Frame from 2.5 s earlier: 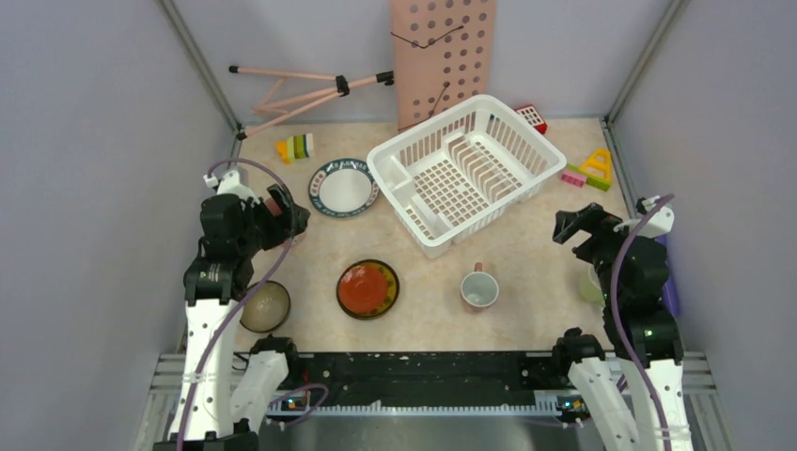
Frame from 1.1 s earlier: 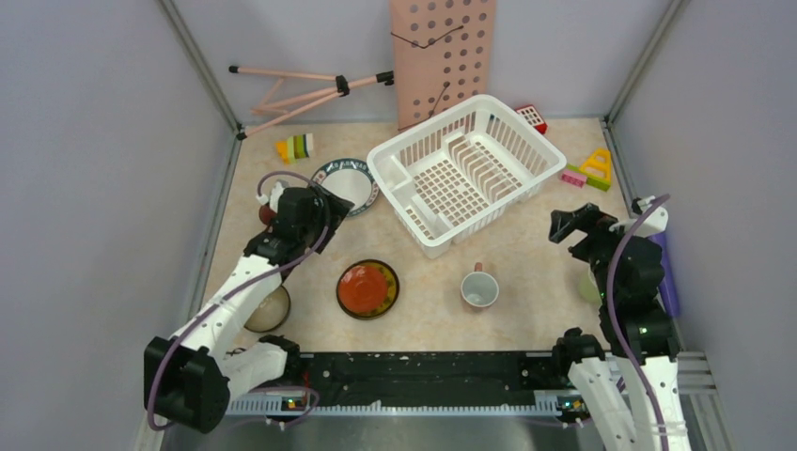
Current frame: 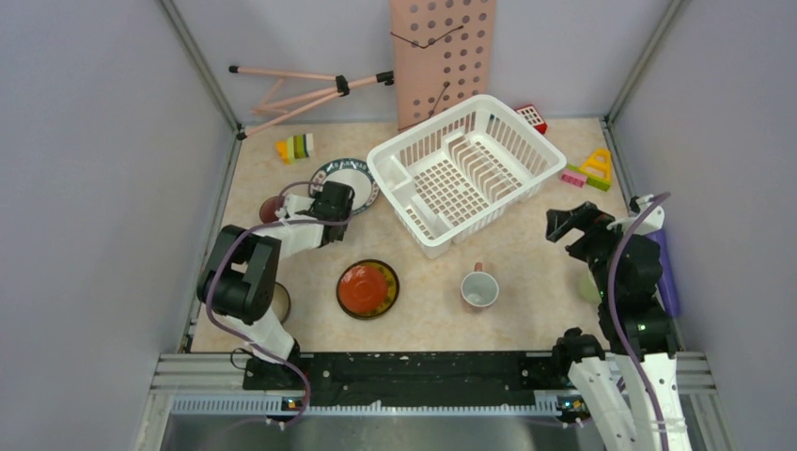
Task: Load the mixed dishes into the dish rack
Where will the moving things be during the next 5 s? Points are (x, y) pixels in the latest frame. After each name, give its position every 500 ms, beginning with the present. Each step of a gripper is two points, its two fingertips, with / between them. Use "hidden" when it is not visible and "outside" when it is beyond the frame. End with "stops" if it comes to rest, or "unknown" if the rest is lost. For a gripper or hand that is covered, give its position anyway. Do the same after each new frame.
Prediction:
white plate with dark green rim: (344, 188) (343, 185) (342, 181) (341, 177) (328, 167) (330, 157) (352, 144) (373, 132) (398, 131) (426, 136) (431, 130)
white plastic dish rack: (464, 173) (465, 174) (466, 174) (467, 174) (467, 174) (464, 175) (458, 176) (452, 178) stops
robot's left gripper: (340, 225)/(346, 205) (346, 210)/(348, 204) (339, 205)/(340, 203) (321, 186)/(322, 186) (306, 175)/(307, 175) (285, 156)/(286, 156) (288, 132)/(289, 132) (326, 112)/(327, 111) (367, 116)/(368, 116) (407, 111)/(408, 111) (418, 106)/(419, 106)
robot's right gripper: (550, 210)/(584, 225) (550, 209)/(583, 223) (549, 209)/(582, 223) (547, 209)/(580, 223) (539, 209)/(571, 224) (520, 203)/(547, 220) (513, 190)/(536, 212) (495, 194)/(503, 201) (477, 196)/(499, 214) (497, 189)/(523, 210) (511, 182)/(537, 204)

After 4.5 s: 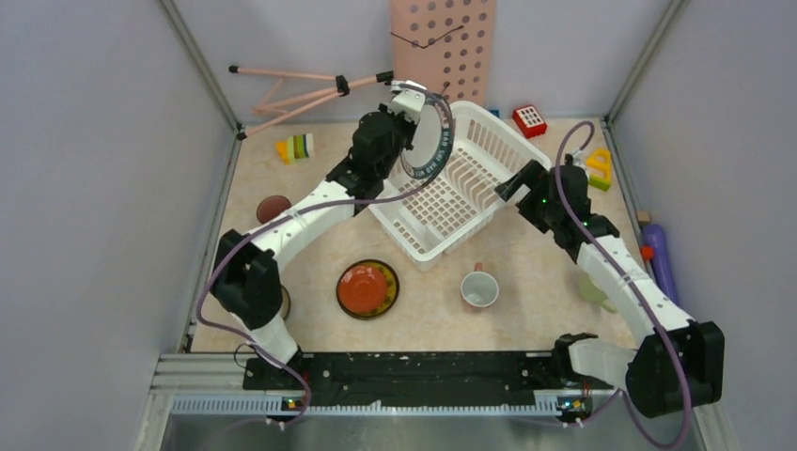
white plate with dark green rim: (426, 136) (431, 130) (437, 125) (438, 130) (443, 135) stops
robot's left gripper: (408, 110)/(408, 111) (419, 106)/(420, 106) (435, 108)/(435, 109) (437, 114)/(438, 114) (414, 82)/(433, 92) (402, 91)/(426, 98) (363, 135)/(390, 135) (311, 198)/(337, 190) (272, 204)/(299, 191) (281, 213)/(305, 202) (290, 216)/(302, 210)
robot's right gripper: (498, 189)/(523, 210) (511, 182)/(537, 204) (512, 182)/(538, 204) (513, 182)/(538, 203) (511, 183)/(536, 203) (518, 183)/(546, 205) (537, 200)/(568, 223) (546, 229)/(578, 253) (535, 227)/(565, 250) stops

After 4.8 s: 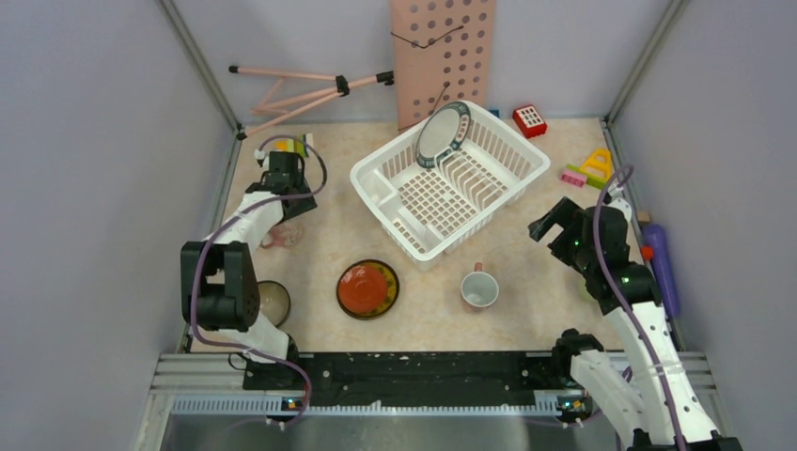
pink patterned mug: (278, 224) (283, 217) (308, 206) (359, 189) (401, 174) (424, 168) (438, 167) (444, 167) (444, 168) (447, 157) (439, 162)
robot's left gripper: (285, 217)/(306, 208) (296, 214)/(299, 212) (305, 188)/(308, 187) (356, 182)/(357, 181) (394, 158)/(394, 157) (422, 156)/(422, 154) (431, 148)/(430, 146) (438, 153)/(437, 151) (436, 158)/(431, 146) (404, 177)/(414, 166) (345, 200)/(368, 190)
robot's right gripper: (532, 225)/(562, 247) (530, 227)/(561, 248) (516, 217)/(546, 230) (490, 208)/(507, 201) (464, 218)/(470, 201) (452, 202)/(465, 186) (443, 201)/(455, 187) (441, 191)/(442, 189) (440, 191)/(442, 189) (448, 180)/(451, 178) (438, 179)/(442, 178)

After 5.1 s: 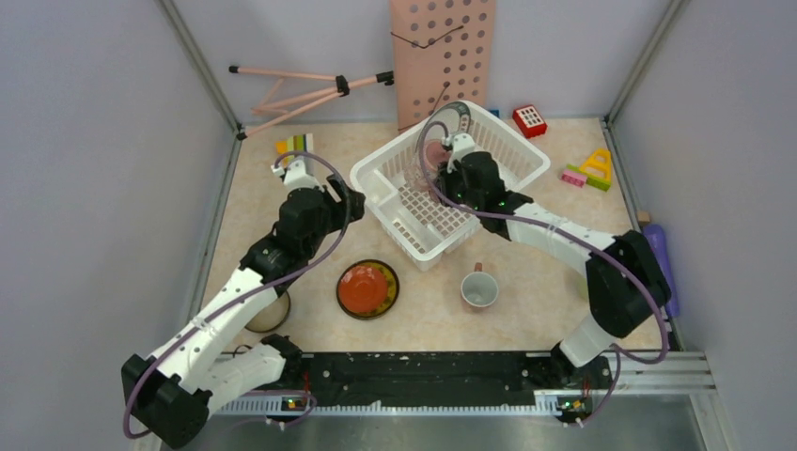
pink patterned mug: (436, 166) (423, 179) (409, 180) (403, 176) stops
blue bowl with beige interior: (264, 306) (264, 306) (264, 306) (264, 306) (264, 306) (264, 306) (264, 306) (264, 306) (264, 306) (260, 305) (275, 291)
robot's left gripper: (338, 205)/(362, 195) (332, 224)/(354, 216) (336, 227)/(357, 221) (337, 225)/(358, 220) (336, 233)/(363, 227) (343, 237)/(370, 234) (327, 243)/(353, 235) (256, 279)/(278, 254) (256, 297)/(272, 271) (271, 289)/(273, 287) (292, 267)/(293, 265)
robot's right gripper: (434, 186)/(438, 184) (433, 199)/(437, 196) (416, 191)/(420, 189) (396, 187)/(417, 172) (400, 174)/(426, 160) (453, 218)/(486, 208) (480, 246)/(515, 239) (478, 246)/(512, 238) (473, 245)/(507, 236) stops

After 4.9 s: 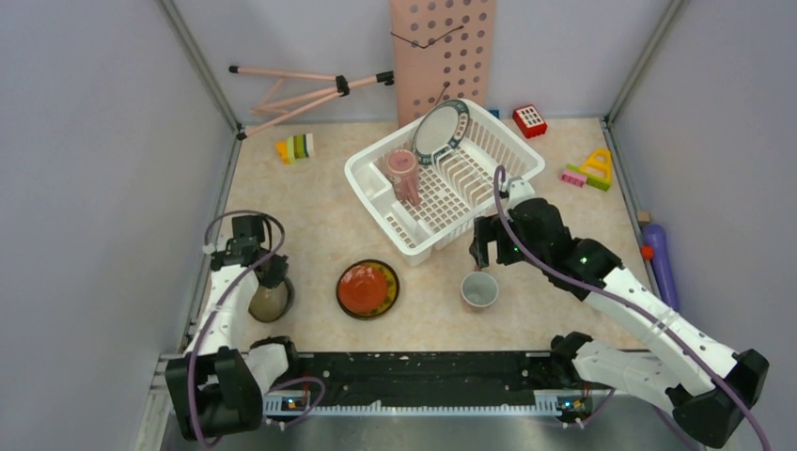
blue bowl with beige interior: (269, 297) (317, 251) (347, 234) (377, 217) (388, 206) (397, 196) (400, 195) (403, 195) (409, 191) (418, 189) (432, 193)
robot's left gripper: (284, 275)/(285, 274) (319, 226)/(319, 223) (342, 207)/(342, 205) (382, 196)/(382, 194) (390, 176)/(390, 174) (397, 171)/(397, 169) (404, 173)/(404, 171) (404, 173)/(404, 171) (409, 168)/(409, 165) (415, 174)/(419, 153) (404, 181)/(411, 152)
robot's right gripper: (471, 248)/(504, 238) (461, 239)/(490, 224) (446, 224)/(475, 203) (436, 223)/(460, 196) (435, 219)/(458, 191) (425, 216)/(447, 189) (395, 219)/(423, 194) (392, 216)/(416, 194) (397, 208)/(421, 190) (409, 209)/(433, 190) (429, 209)/(454, 193)

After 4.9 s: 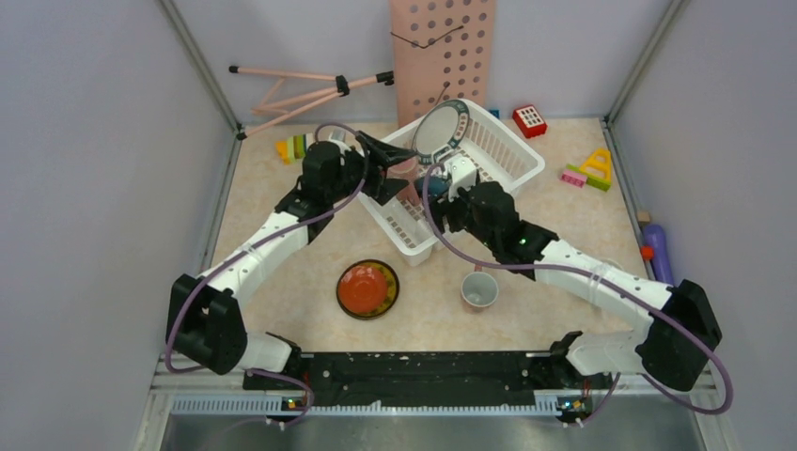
white plate with dark green rim: (441, 132) (441, 132) (441, 132) (441, 132) (441, 132) (439, 132) (434, 131) (428, 131) (412, 132) stops
white plastic dish rack: (443, 178) (445, 181) (445, 181) (445, 181) (445, 181) (442, 180) (436, 178) (429, 177) (413, 179) stops
pink patterned mug: (402, 176) (403, 178) (403, 178) (403, 178) (403, 178) (401, 177) (396, 176) (390, 175) (375, 177) stops
blue bowl with beige interior: (432, 192) (433, 203) hidden hidden (442, 213) (440, 213) (433, 212) (426, 212) (413, 213) stops
light green mug: (603, 283) (603, 283) (603, 283) (603, 283) (603, 283) (603, 283) (603, 283) (602, 283) (593, 281) (554, 245) (515, 208)
robot's left gripper: (407, 180)/(413, 152) (377, 182)/(384, 153) (351, 197)/(361, 168) (344, 202)/(353, 173) (345, 206)/(356, 178) (361, 221)/(373, 201) (368, 201)/(369, 201) (353, 197)/(354, 195) (318, 210)/(329, 192) (323, 195)/(341, 179) (383, 183)/(395, 178)
robot's right gripper: (427, 209)/(452, 192) (428, 213)/(453, 197) (432, 203)/(454, 185) (424, 205)/(449, 182) (418, 208)/(446, 185) (452, 209)/(491, 196) (565, 223)/(605, 246) (581, 248)/(610, 278) (590, 267)/(590, 268) (569, 221)/(569, 222) (524, 167)/(524, 167)

